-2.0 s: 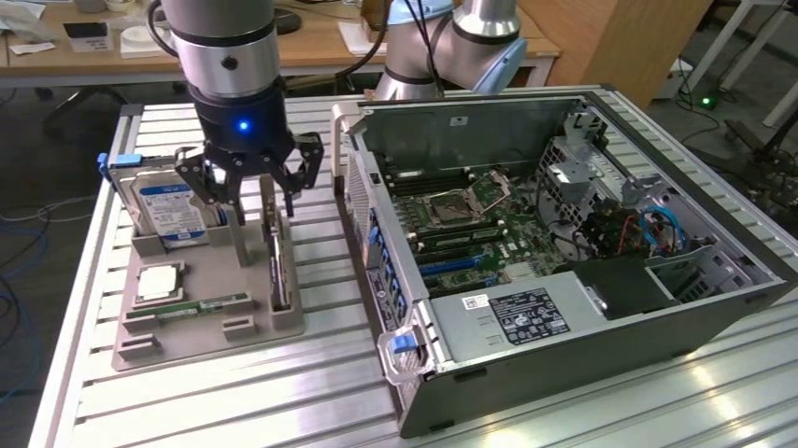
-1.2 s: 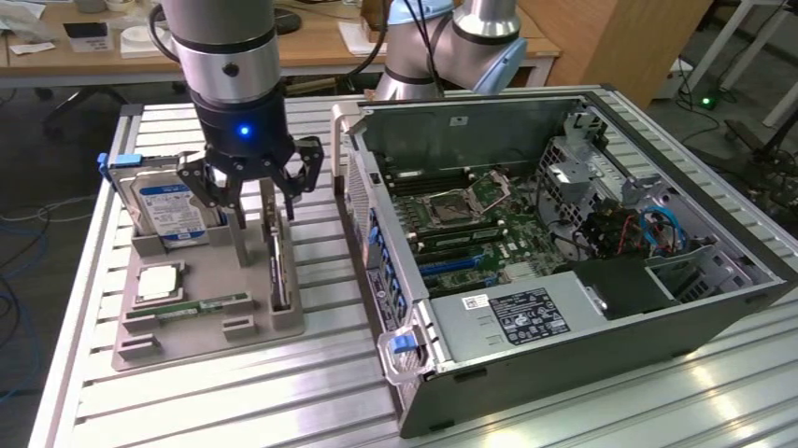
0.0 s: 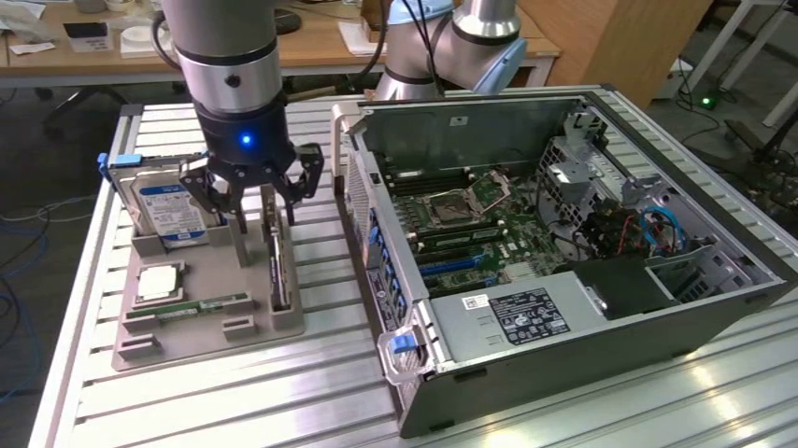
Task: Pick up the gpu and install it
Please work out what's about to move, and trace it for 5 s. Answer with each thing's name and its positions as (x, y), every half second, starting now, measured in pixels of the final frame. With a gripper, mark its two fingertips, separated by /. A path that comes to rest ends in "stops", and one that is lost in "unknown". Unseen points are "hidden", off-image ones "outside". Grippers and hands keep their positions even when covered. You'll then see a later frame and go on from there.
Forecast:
gripper: (289, 222)/(246, 229) (289, 224)/(247, 231) (290, 227)/(248, 234) (290, 230)/(248, 237) (291, 234)/(249, 241) (291, 237)/(249, 244) (292, 239)/(250, 246) (292, 242)/(251, 249) (293, 245)/(251, 252) stops

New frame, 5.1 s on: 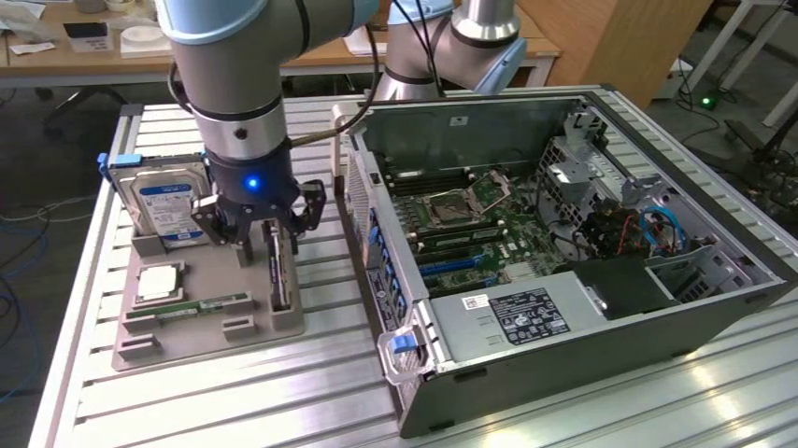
gripper: (293, 250)/(253, 257) (294, 253)/(253, 260) (294, 256)/(254, 263) (295, 259)/(255, 266) (295, 263)/(256, 269) stops

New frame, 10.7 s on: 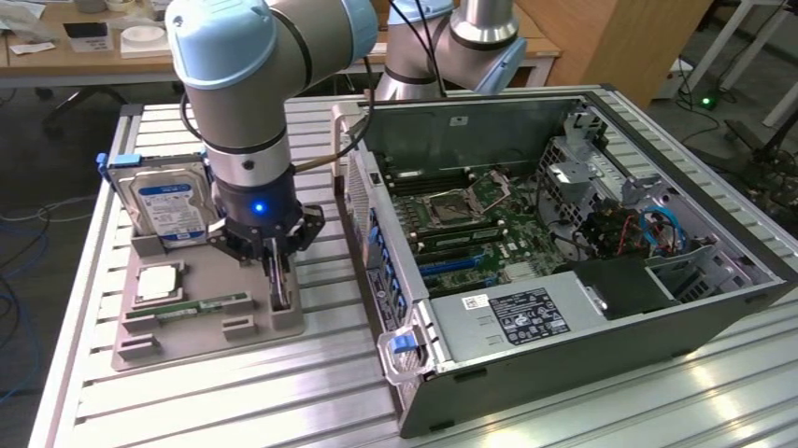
slim graphics card: (278, 263) (277, 260) (277, 258) (276, 255) (275, 252) (275, 248) (274, 244) (273, 241) (273, 238) stops
gripper: (285, 268)/(270, 271) (284, 265)/(270, 268) (284, 263)/(269, 265) (284, 260)/(269, 263) (283, 258)/(268, 260) (283, 255)/(268, 257) (282, 250)/(267, 252) (282, 247)/(266, 250) (281, 245)/(266, 248) stops

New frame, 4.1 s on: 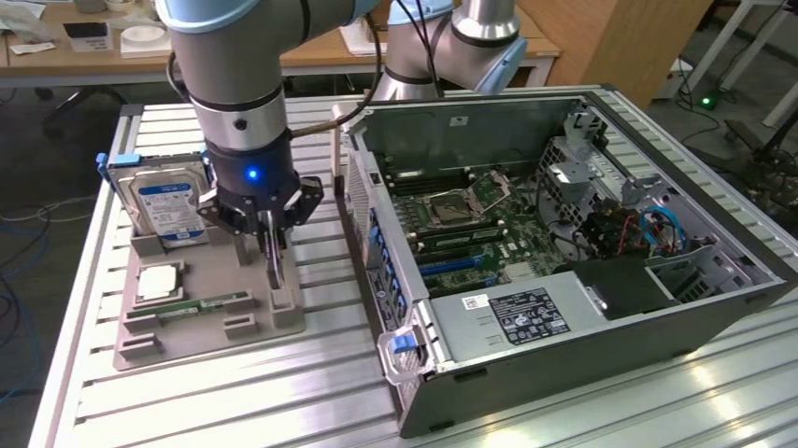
slim graphics card: (273, 238) (272, 235) (272, 233) (271, 232) (271, 230) (271, 229) (270, 227) (270, 225) stops
gripper: (281, 245)/(266, 247) (281, 243)/(266, 245) (281, 240)/(265, 243) (280, 239)/(265, 241) (280, 237)/(264, 239) (280, 235)/(264, 238) (280, 234)/(264, 236) stops

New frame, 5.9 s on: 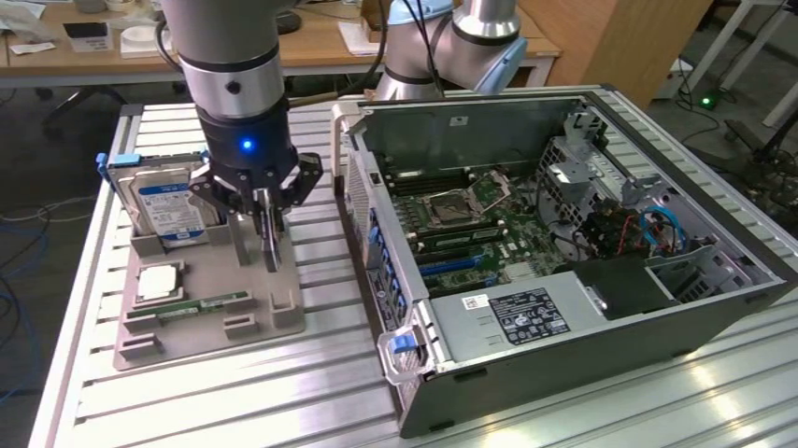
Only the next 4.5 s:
slim graphics card: (269, 218) (269, 217) (268, 216) (268, 215) (268, 212) (268, 208) (267, 205) (266, 201) (266, 197) (266, 194)
gripper: (279, 227)/(262, 229) (279, 226)/(262, 229) (279, 226)/(262, 229) (278, 224)/(262, 226) (278, 220)/(261, 223) (277, 217)/(261, 219) (277, 213)/(260, 215) (276, 209)/(259, 212) (276, 205)/(259, 208) (275, 202)/(258, 204)

